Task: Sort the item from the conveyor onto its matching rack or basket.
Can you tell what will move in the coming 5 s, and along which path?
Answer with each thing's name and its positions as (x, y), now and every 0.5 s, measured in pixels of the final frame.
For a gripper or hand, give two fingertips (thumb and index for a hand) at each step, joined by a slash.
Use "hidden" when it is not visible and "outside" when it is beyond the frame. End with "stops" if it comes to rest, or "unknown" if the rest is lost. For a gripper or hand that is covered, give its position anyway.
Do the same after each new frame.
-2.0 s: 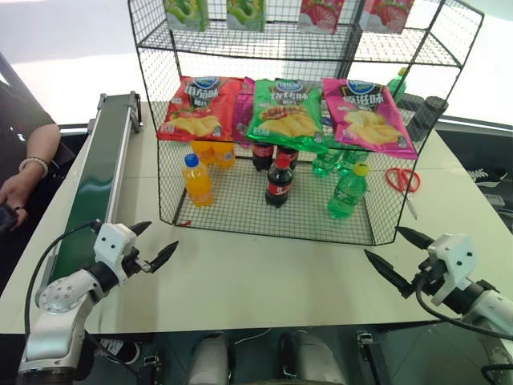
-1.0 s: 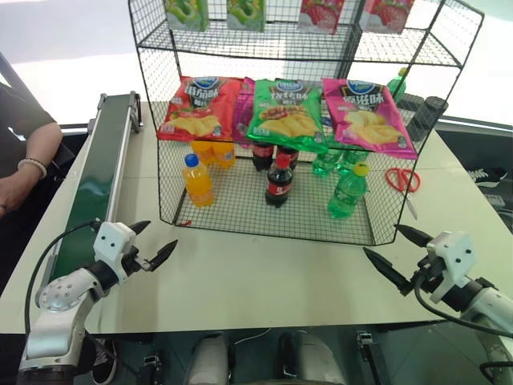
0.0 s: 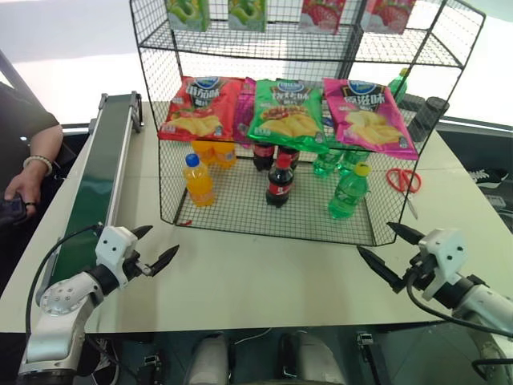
green soda bottle with yellow cap: (347, 192) (347, 192) (347, 192) (232, 152) (88, 102) (77, 80) (107, 86) (105, 94) (101, 104) (98, 115) (93, 125)
left gripper: (153, 226)/(180, 245) (153, 225)/(180, 244) (155, 224)/(182, 243) (156, 223)/(182, 241) (156, 223)/(182, 241) (148, 221)/(176, 237) (118, 215)/(155, 226) (38, 210)/(107, 209) (38, 210)/(105, 205) (43, 212)/(106, 204) (46, 214)/(107, 204)
right gripper: (357, 245)/(386, 222) (354, 242)/(386, 220) (359, 249)/(390, 227) (359, 249)/(389, 226) (359, 247)/(388, 225) (357, 245)/(387, 222) (347, 245)/(374, 221) (300, 242)/(322, 213) (280, 250)/(302, 220) (273, 251)/(294, 222) (268, 253)/(289, 223)
hand on the left: (7, 198)/(26, 218) outside outside outside (26, 208)/(42, 212) (25, 209)/(41, 212) (27, 209)/(42, 213) (23, 193)/(35, 209) (13, 189)/(22, 207) (6, 187)/(10, 206) (0, 184)/(0, 205)
hand on the right: outside (192, 166)/(220, 174) (358, 172)/(387, 174) (231, 127)/(254, 124) (76, 73)/(95, 66) (60, 53)/(75, 47) (87, 53)/(103, 49) outside outside outside outside

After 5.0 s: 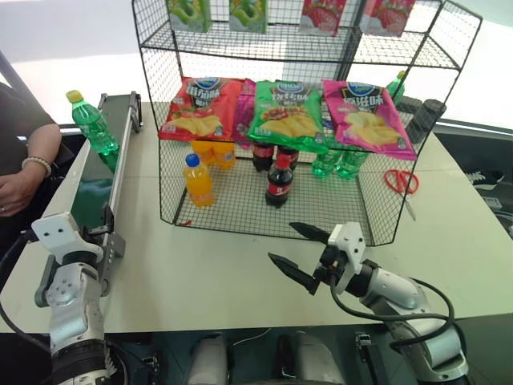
green soda bottle with yellow cap: (93, 125) (88, 139) (83, 154) (78, 169) (70, 186) (69, 189) (133, 188) (254, 215) (284, 222) (299, 211) (338, 196)
left gripper: (46, 214)/(107, 204) (45, 214)/(106, 203) (44, 214)/(105, 204) (43, 213)/(102, 203) (46, 210)/(99, 201) (57, 198)/(102, 192) (128, 193)/(161, 199) (262, 212)/(271, 237) (286, 217)/(292, 247) (269, 210)/(282, 244) (267, 201)/(285, 236)
right gripper: (268, 253)/(289, 223) (266, 255)/(287, 225) (262, 256)/(282, 225) (260, 257)/(279, 225) (258, 259)/(277, 227) (259, 257)/(278, 225) (260, 251)/(278, 218) (260, 243)/(278, 210) (265, 232)/(285, 206) (282, 215)/(307, 197) (323, 192)/(355, 190)

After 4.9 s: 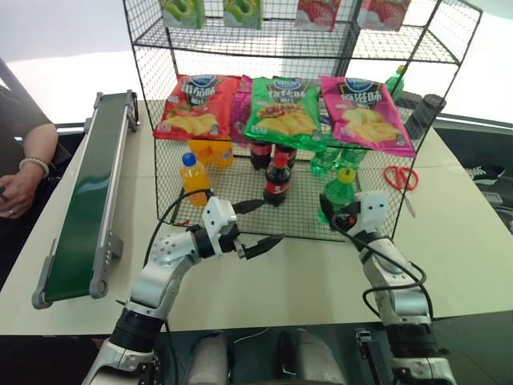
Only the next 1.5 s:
green soda bottle with yellow cap: (337, 197) (344, 189) (347, 186) (346, 186)
right gripper: (321, 194)/(354, 191) (328, 185)/(361, 184) (333, 186)/(372, 181) (340, 202)/(377, 192)

